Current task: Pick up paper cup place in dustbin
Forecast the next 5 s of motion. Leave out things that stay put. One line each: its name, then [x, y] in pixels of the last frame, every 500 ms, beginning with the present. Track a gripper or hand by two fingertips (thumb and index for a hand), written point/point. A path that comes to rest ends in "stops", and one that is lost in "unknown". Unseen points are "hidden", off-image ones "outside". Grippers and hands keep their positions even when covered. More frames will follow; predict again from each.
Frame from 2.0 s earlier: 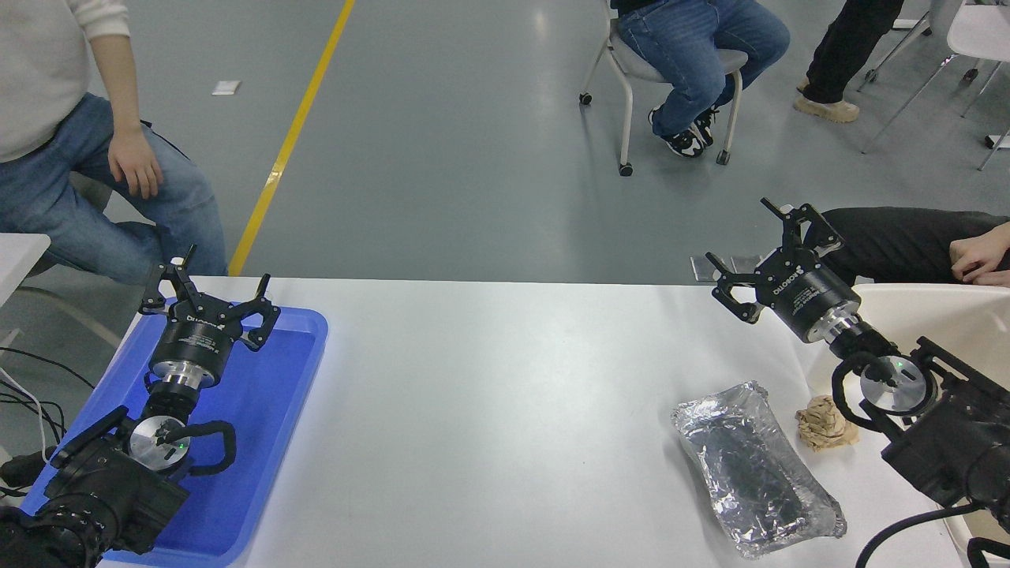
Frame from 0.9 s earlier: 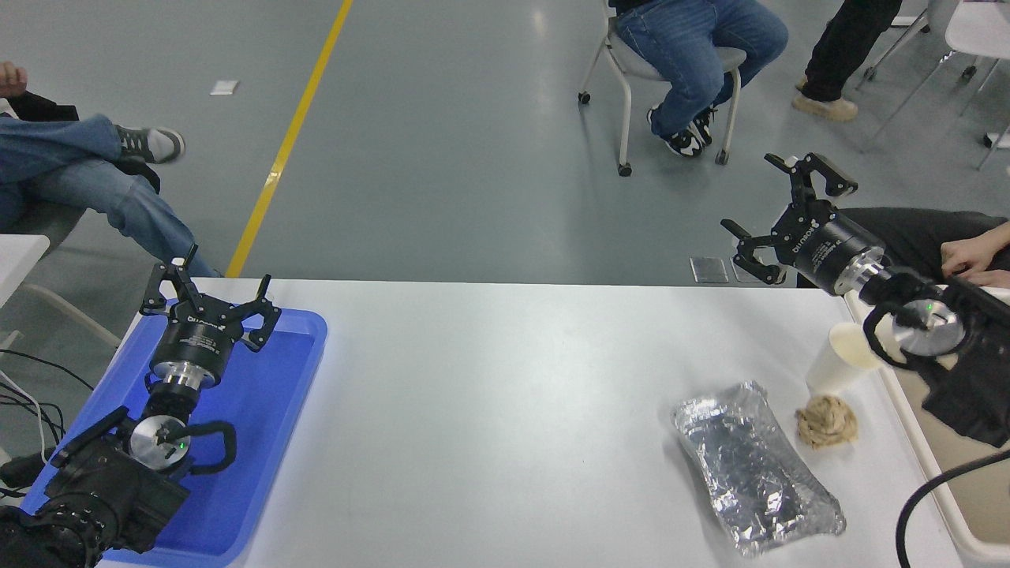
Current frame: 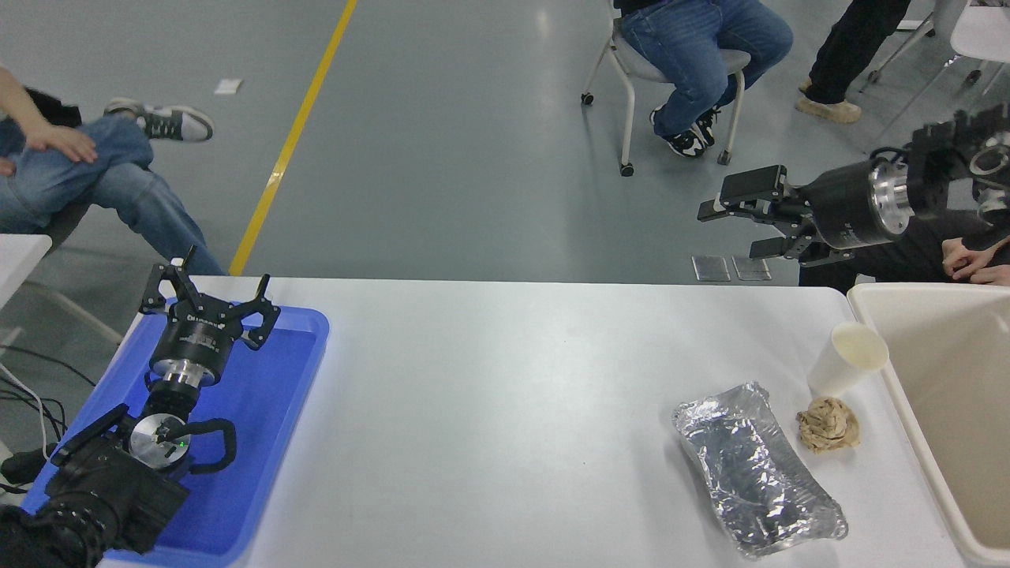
human hand on the left: [44, 151]/[82, 161] [46, 147]/[56, 148] [19, 147]/[29, 151] [19, 163]/[34, 164] [19, 166]/[35, 166] outside [24, 129]/[21, 140] [23, 134]/[20, 146] [24, 141]/[22, 152] [30, 145]/[27, 157] [32, 147]/[29, 159]
robot's right gripper: [704, 210]/[750, 247] [759, 306]/[830, 301] [815, 331]/[901, 317] [741, 317]/[831, 314] [709, 300]/[797, 302] [785, 263]/[869, 262] [821, 257]/[898, 255] [829, 304]/[900, 305] [850, 326]/[919, 330] [866, 338]/[936, 346] [863, 349]/[910, 356]

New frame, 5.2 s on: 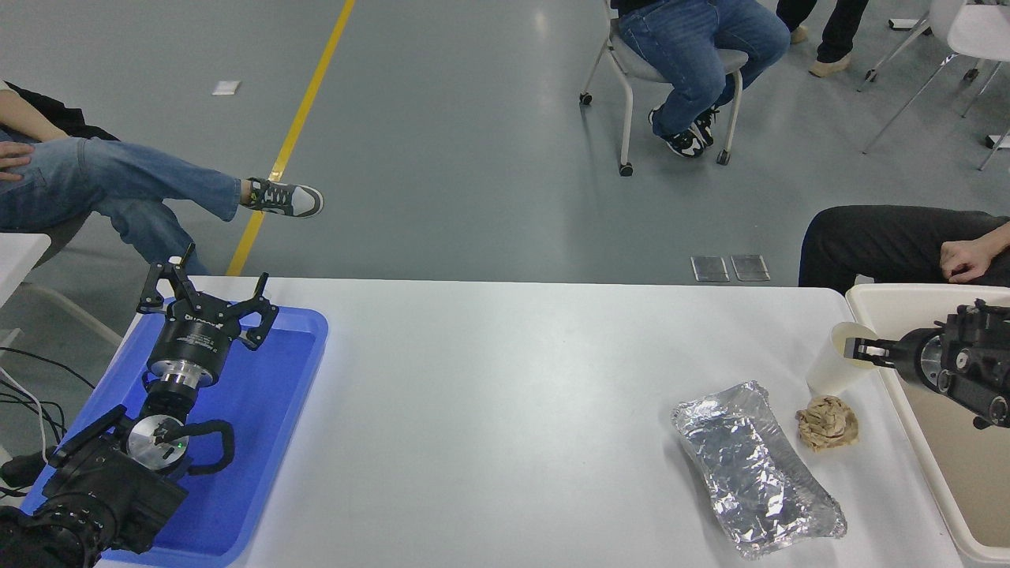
white paper cup: [846, 358] [844, 358] [844, 327] [916, 211] [975, 153] hidden hidden [1004, 398] [985, 413] hidden hidden
robot's right gripper: [868, 351]/[896, 356] [877, 356]/[877, 356] [869, 317]/[869, 317] [958, 187]/[958, 187] outside outside outside outside outside [993, 396]/outside [922, 323]/[986, 359]

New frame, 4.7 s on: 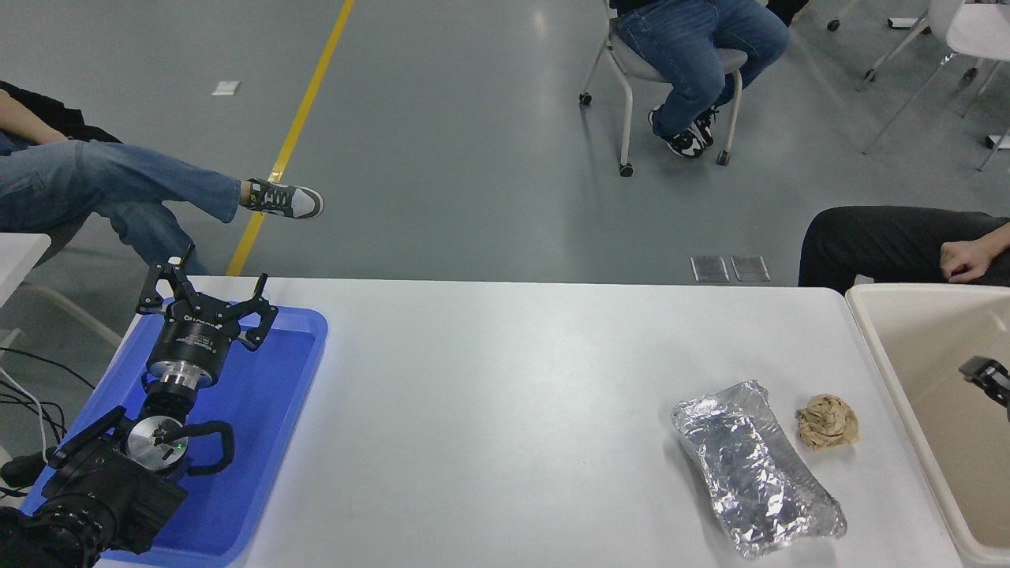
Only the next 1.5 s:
robot's right gripper: [972, 372]/outside [878, 304]/[946, 329] [798, 287]/[872, 281] [745, 304]/[825, 289]

